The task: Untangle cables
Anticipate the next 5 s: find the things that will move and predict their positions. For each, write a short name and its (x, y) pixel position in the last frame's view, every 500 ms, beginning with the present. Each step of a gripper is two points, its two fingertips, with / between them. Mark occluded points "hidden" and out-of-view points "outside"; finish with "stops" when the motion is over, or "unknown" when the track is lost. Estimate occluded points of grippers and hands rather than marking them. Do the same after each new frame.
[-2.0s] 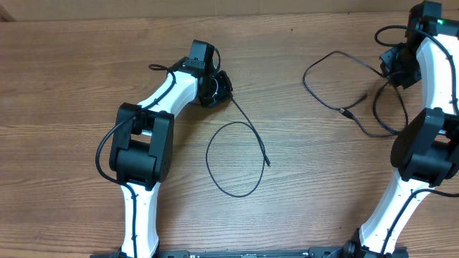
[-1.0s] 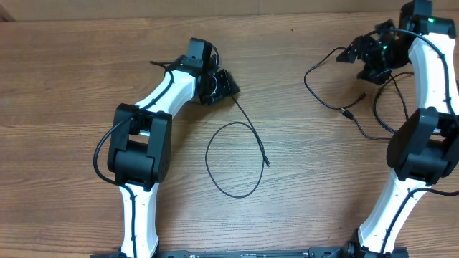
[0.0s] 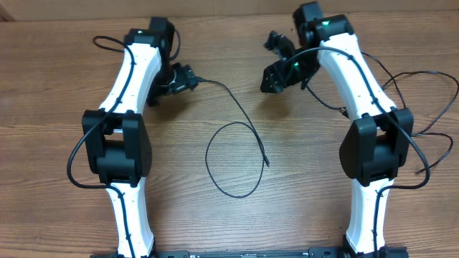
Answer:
short black USB cable: (235, 145) (235, 145) (235, 145) (235, 145) (235, 146) (235, 146) (236, 140) (237, 135) stops
robot's left gripper: (159, 105)/(188, 91) (147, 104)/(177, 91) stops
robot's right gripper: (262, 91)/(278, 82) (251, 100)/(263, 91) (245, 122)/(251, 114) (245, 117)/(248, 112) (245, 128)/(255, 116) (246, 126)/(254, 114) (246, 119)/(252, 109) (253, 115)/(258, 108) (256, 115)/(256, 115) (257, 97)/(257, 97) (240, 109)/(258, 85)

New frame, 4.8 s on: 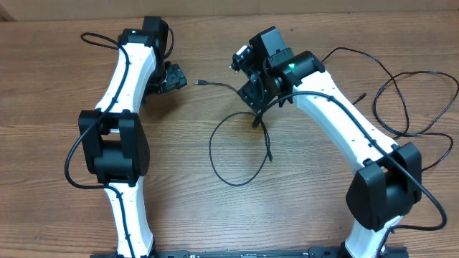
short black USB cable: (239, 137) (239, 137) (239, 137) (239, 137) (239, 138) (240, 144) (246, 161) (249, 166) stops
robot's right gripper: (244, 101)/(262, 82) (235, 105)/(248, 81) (224, 94)/(235, 72) (224, 97)/(233, 80) (226, 101)/(229, 94) (231, 104)/(231, 104) (238, 122)/(238, 122) (240, 133)/(240, 133) (246, 134)/(245, 131) (245, 136)/(244, 123) (233, 154)/(230, 133)

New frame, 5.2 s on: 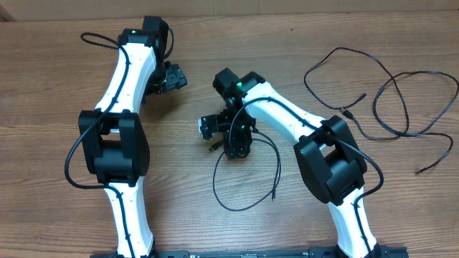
short black USB cable: (250, 167) (245, 155) (242, 139) (242, 132) (241, 133) (241, 135) (241, 137) stops
robot's right gripper: (231, 157)/(227, 135) (229, 145)/(227, 136) (239, 109)/(239, 109) (248, 107)/(253, 99) (251, 109)/(251, 109) (251, 89)/(251, 89) (246, 111)/(246, 111) (250, 140)/(258, 126) (247, 143)/(264, 144) (235, 160)/(245, 167) (237, 170)/(245, 177)

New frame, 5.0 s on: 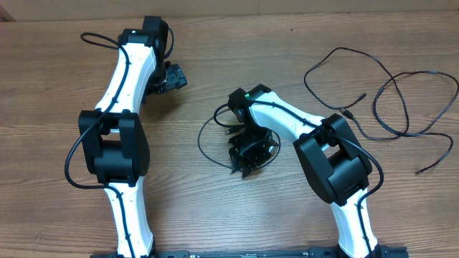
short black USB cable: (242, 140) (247, 137) (258, 134) (262, 134) (263, 133) (268, 131) (265, 120) (263, 115) stops
robot's right gripper: (237, 170)/(245, 177) (243, 170)/(243, 170) (280, 153)/(285, 156) (281, 143)/(297, 151) (284, 138)/(298, 146) (297, 139)/(297, 139) (290, 126)/(290, 126) (300, 74)/(300, 74) (296, 77)/(325, 86) (279, 129)/(302, 146) (265, 137)/(272, 143)

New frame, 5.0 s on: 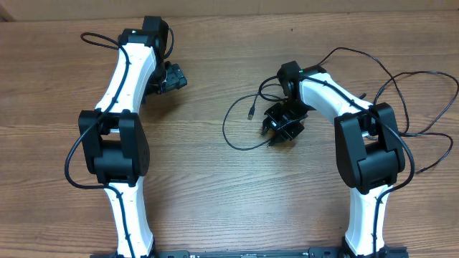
short black USB cable: (263, 117) (266, 113) (286, 91) (303, 73) stops
robot's left gripper: (147, 101)/(177, 88) (147, 101)/(177, 88) (147, 101)/(177, 88) (147, 101)/(177, 88) (147, 101)/(177, 88) (147, 101)/(177, 88) (147, 101)/(177, 88) (147, 101)/(177, 88) (147, 101)/(177, 88) (147, 101)/(177, 88) (141, 74)/(176, 57)
robot's right gripper: (265, 137)/(272, 143) (279, 134)/(279, 134) (315, 80)/(316, 80) (316, 64)/(346, 80) (316, 54)/(345, 71) stops

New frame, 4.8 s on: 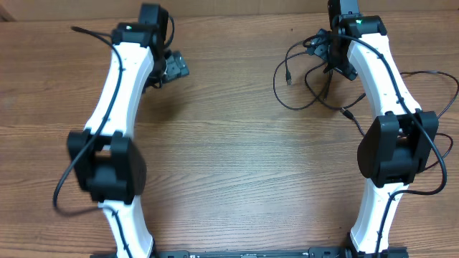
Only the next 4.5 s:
robot's left gripper: (146, 88)/(178, 74) (131, 73)/(169, 54) (125, 69)/(165, 55) (140, 105)/(176, 98) (144, 148)/(177, 143) (135, 160)/(167, 153) (116, 156)/(152, 149) stops

